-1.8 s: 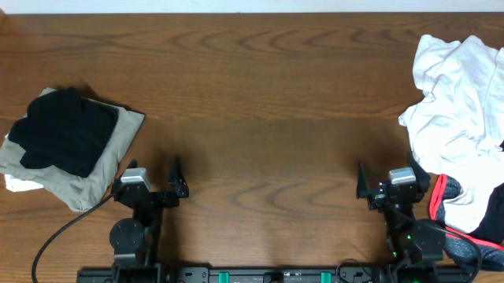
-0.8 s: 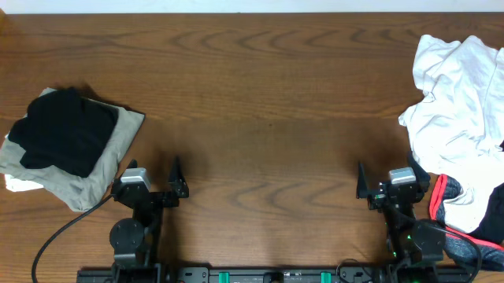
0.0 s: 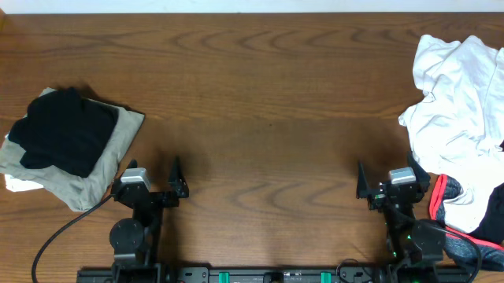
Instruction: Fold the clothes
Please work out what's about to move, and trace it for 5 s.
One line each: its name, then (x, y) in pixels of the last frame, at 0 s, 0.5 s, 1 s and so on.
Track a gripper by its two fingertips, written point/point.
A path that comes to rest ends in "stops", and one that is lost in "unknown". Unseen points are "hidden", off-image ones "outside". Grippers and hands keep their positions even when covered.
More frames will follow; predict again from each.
white printed T-shirt: (461, 118) (461, 118) (461, 118) (461, 118) (461, 118) (461, 118) (461, 118) (461, 118) (461, 118) (460, 118) (409, 124)
robot's left gripper: (135, 162)/(176, 160) (135, 162)/(176, 160) (135, 162)/(175, 160) (137, 164)/(177, 162) (130, 161)/(173, 158) (121, 161)/(167, 156) stops
robot's right gripper: (360, 163)/(405, 154) (360, 163)/(405, 154) (360, 163)/(405, 154) (360, 163)/(403, 156) (372, 161)/(417, 158) (371, 138)/(416, 136) (412, 150)/(450, 159) (416, 157)/(445, 166) (409, 160)/(436, 167) (422, 161)/(422, 161) (439, 107)/(439, 107)

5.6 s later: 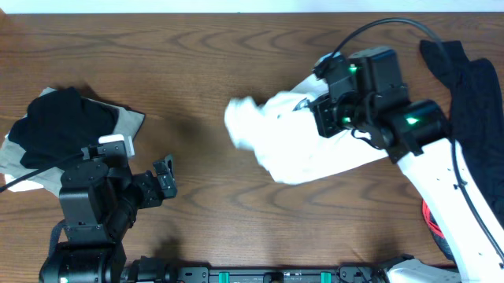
dark garment with grey and red waistband: (460, 220) (460, 220) (460, 220) (460, 220) (460, 220) (466, 221) (475, 221) stops
robot's left gripper: (123, 164)/(169, 160) (123, 165)/(169, 160) (123, 165)/(169, 160) (124, 166)/(170, 161) (127, 164)/(171, 158) (128, 164)/(172, 157) (134, 160)/(177, 153) (167, 149)/(206, 147) (200, 150)/(236, 152) (206, 149)/(240, 151) (213, 145)/(247, 149)
robot's right gripper: (312, 106)/(312, 106) (309, 103)/(309, 103) (294, 89)/(334, 70) (401, 123)/(417, 126) (428, 178)/(434, 183) (430, 187)/(440, 198) (449, 171)/(463, 192) (401, 127)/(426, 145) (388, 135)/(413, 149) (385, 133)/(397, 140) (385, 142)/(385, 142)

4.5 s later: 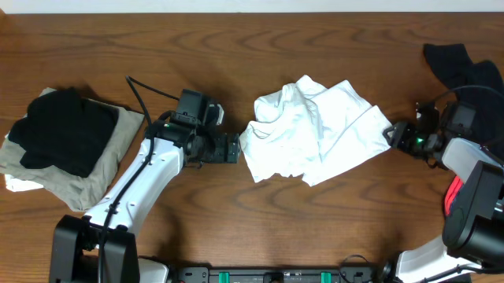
white printed T-shirt: (315, 132) (315, 132) (318, 131) (321, 131) (322, 131) (322, 131) (322, 131) (323, 131) (302, 139) (303, 142) (315, 60)
robot's left gripper: (206, 149)/(240, 151) (213, 145)/(247, 149) (221, 142)/(253, 151) (238, 131)/(267, 150) (251, 135)/(271, 150) (252, 129)/(272, 145) (252, 130)/(268, 143) (259, 126)/(259, 126) (179, 121)/(181, 121) (180, 92)/(181, 93) (176, 30)/(177, 30)
robot's right gripper: (385, 133)/(397, 140) (385, 142)/(385, 142) (403, 127)/(403, 127) (410, 127)/(410, 127) (410, 127)/(410, 127) (411, 127)/(411, 127) (411, 127)/(411, 127) (411, 128)/(411, 128) (451, 108)/(451, 108) (461, 90)/(461, 90) (458, 38)/(458, 38)

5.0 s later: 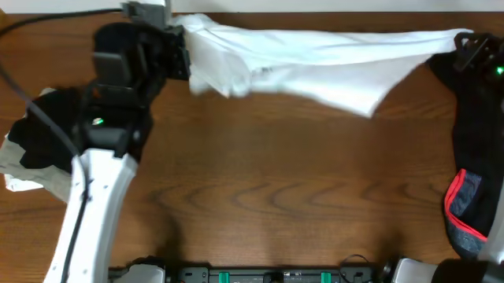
white printed T-shirt: (315, 60) (287, 90) (287, 90) (287, 90) (287, 90) (287, 90) (290, 92) (302, 97) (312, 101) stops
robot's left gripper: (176, 30)/(177, 30) (170, 116)/(191, 117) (167, 118)/(195, 118) (174, 129)/(202, 129) (181, 144)/(208, 143) (183, 148)/(209, 147) (184, 152)/(208, 151) (184, 154)/(209, 153) (208, 151)/(232, 155) (217, 159)/(238, 171) (223, 157)/(228, 161)
robot's right gripper: (458, 38)/(458, 38) (444, 126)/(448, 128) (437, 125)/(441, 127) (411, 122)/(422, 126) (389, 133)/(403, 139) (389, 121)/(397, 125) (387, 130)/(387, 130) (436, 98)/(436, 98) (428, 110)/(428, 110) stops

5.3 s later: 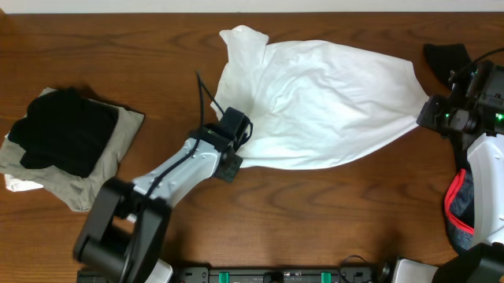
white printed T-shirt: (310, 101) (303, 116) (297, 131) (293, 139) stops
robot's left gripper: (221, 164)/(222, 165) (201, 146)/(202, 146) (188, 101)/(190, 101) (196, 115)/(217, 120) (212, 130)/(235, 137) (194, 130)/(218, 134) (197, 136)/(220, 138) (204, 139)/(216, 140) (204, 130)/(217, 131) (201, 134)/(215, 135) (198, 137)/(212, 137)
robot's right gripper: (427, 112)/(427, 112) (433, 121)/(433, 121) (443, 106)/(443, 106) (418, 112)/(422, 114) (411, 124)/(421, 129) stops

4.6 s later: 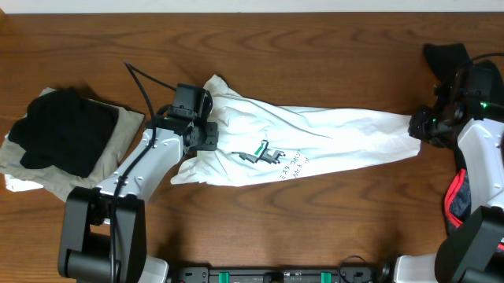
robot's left gripper: (200, 134)/(214, 135) (199, 137)/(213, 138) (204, 136)/(210, 136) (204, 136)/(212, 136) (205, 131)/(213, 131) (207, 131)/(208, 131) (182, 87)/(183, 87) (178, 89)/(178, 89) stops
robot's right gripper: (411, 127)/(421, 131) (411, 127)/(421, 131) (411, 127)/(421, 131) (411, 127)/(421, 131) (411, 127)/(421, 131) (412, 126)/(422, 130) (431, 129)/(443, 136) (415, 130)/(427, 138) (407, 109)/(419, 116) (396, 107)/(408, 113) (402, 110)/(402, 110)

